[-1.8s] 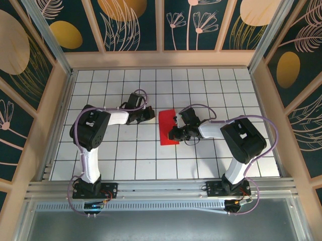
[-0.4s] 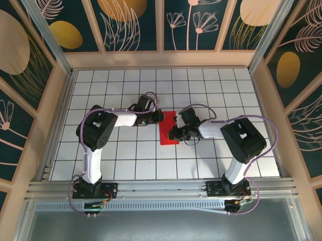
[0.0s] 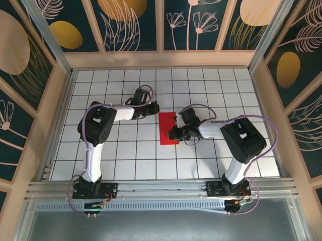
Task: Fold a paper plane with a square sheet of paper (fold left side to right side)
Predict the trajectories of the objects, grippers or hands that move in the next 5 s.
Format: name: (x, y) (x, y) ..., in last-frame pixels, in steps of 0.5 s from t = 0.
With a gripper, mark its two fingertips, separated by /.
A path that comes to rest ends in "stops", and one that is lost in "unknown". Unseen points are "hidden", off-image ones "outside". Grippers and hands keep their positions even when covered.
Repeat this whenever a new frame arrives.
robot's left gripper: (158, 109)/(158, 109) (153, 109)/(153, 109) (160, 123)/(160, 123) (161, 128)/(161, 128) stops
robot's right gripper: (169, 139)/(169, 139) (169, 139)/(169, 139) (169, 139)/(169, 139) (169, 138)/(169, 138) (168, 138)/(169, 138) (177, 136)/(181, 138) (176, 139)/(180, 141) (174, 138)/(178, 140) (175, 139)/(180, 141) (173, 139)/(178, 141) (173, 135)/(177, 138)

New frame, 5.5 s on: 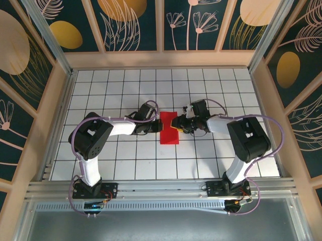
robot's left gripper: (161, 128)/(161, 128) (161, 128)/(161, 128) (159, 124)/(161, 124) (163, 134)/(171, 137) (173, 137)/(183, 144) (173, 137)/(180, 142) (176, 140)/(176, 140) (175, 136)/(175, 136) (175, 137)/(175, 137) (174, 136)/(174, 136) (168, 136)/(168, 136)
robot's right gripper: (171, 126)/(175, 129) (172, 123)/(174, 125) (174, 125)/(174, 125) (173, 126)/(173, 126) (173, 126)/(173, 126) (173, 126)/(174, 126) (174, 126)/(174, 126) (186, 115)/(189, 117) (182, 137)/(182, 137) (180, 144)/(180, 144) (180, 144)/(180, 144)

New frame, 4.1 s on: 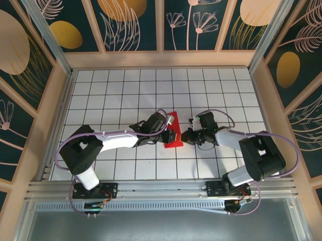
robot's left gripper: (175, 137)/(175, 137) (174, 136)/(174, 136) (167, 136)/(167, 136) (165, 133)/(165, 133) stops
robot's right gripper: (180, 140)/(180, 140) (180, 144)/(180, 144) (180, 144)/(180, 144) (180, 144)/(180, 144) (180, 144)/(180, 144) (180, 144)/(180, 144) (180, 144)/(180, 144) (178, 139)/(178, 139) (171, 133)/(171, 133) (172, 135)/(172, 135) (173, 137)/(173, 137)

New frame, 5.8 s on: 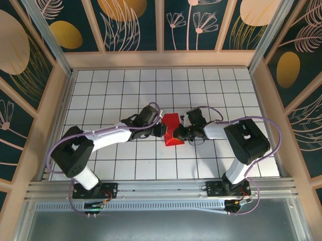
robot's left gripper: (164, 129)/(165, 130) (169, 142)/(169, 142) (168, 144)/(168, 144) (168, 145)/(168, 145) (169, 144)/(169, 144) (169, 144)/(169, 144) (168, 143)/(168, 143) (168, 143)/(168, 143) (169, 143)/(169, 143) (167, 142)/(167, 142) (171, 137)/(171, 137)
robot's right gripper: (173, 137)/(173, 137) (173, 137)/(173, 137) (173, 137)/(173, 137) (172, 134)/(172, 134) (169, 137)/(169, 137) (170, 138)/(170, 138) (173, 134)/(173, 134) (180, 128)/(180, 128) (183, 124)/(183, 124) (176, 131)/(176, 131) (176, 131)/(176, 131)

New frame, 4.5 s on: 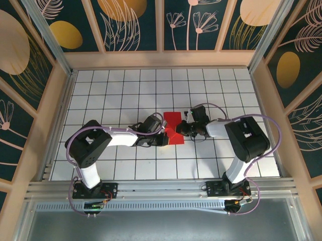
robot's left gripper: (167, 142)/(167, 142) (171, 137)/(171, 137) (171, 142)/(171, 142) (171, 143)/(171, 143) (170, 140)/(170, 140) (170, 142)/(170, 142) (168, 144)/(168, 144) (161, 135)/(162, 135) (157, 125)/(163, 125) (165, 128)/(169, 128) (165, 127)/(165, 127)
robot's right gripper: (176, 131)/(176, 131) (176, 131)/(176, 131) (176, 131)/(176, 131) (176, 131)/(176, 131) (176, 131)/(176, 131) (176, 131)/(176, 131) (175, 131)/(175, 131) (175, 129)/(176, 130) (182, 125)/(187, 127) (183, 127)/(191, 130) (180, 128)/(186, 130)

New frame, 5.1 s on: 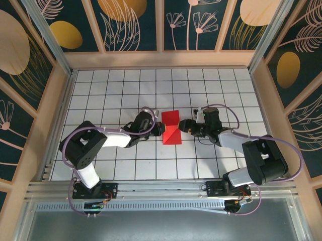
red paper sheet: (171, 128) (171, 127) (171, 127) (171, 127) (172, 125) (177, 111) (180, 93) (175, 94) (173, 96) (171, 100) (161, 115)
robot's left gripper: (165, 127)/(165, 127) (163, 126)/(163, 126) (163, 127)/(163, 127) (163, 128)/(163, 128) (159, 126)/(163, 125) (147, 113)/(157, 112) (157, 103)/(165, 106) (169, 102)/(172, 104) (169, 102)/(170, 102) (166, 104)/(166, 104) (160, 122)/(160, 122)
robot's right gripper: (178, 126)/(185, 129) (172, 124)/(180, 127) (169, 122)/(174, 125) (168, 124)/(173, 126) (170, 125)/(172, 126) (176, 109)/(176, 109) (185, 92)/(185, 92) (177, 96)/(177, 96) (177, 96)/(177, 96) (184, 94)/(189, 94) (205, 104)/(222, 109)

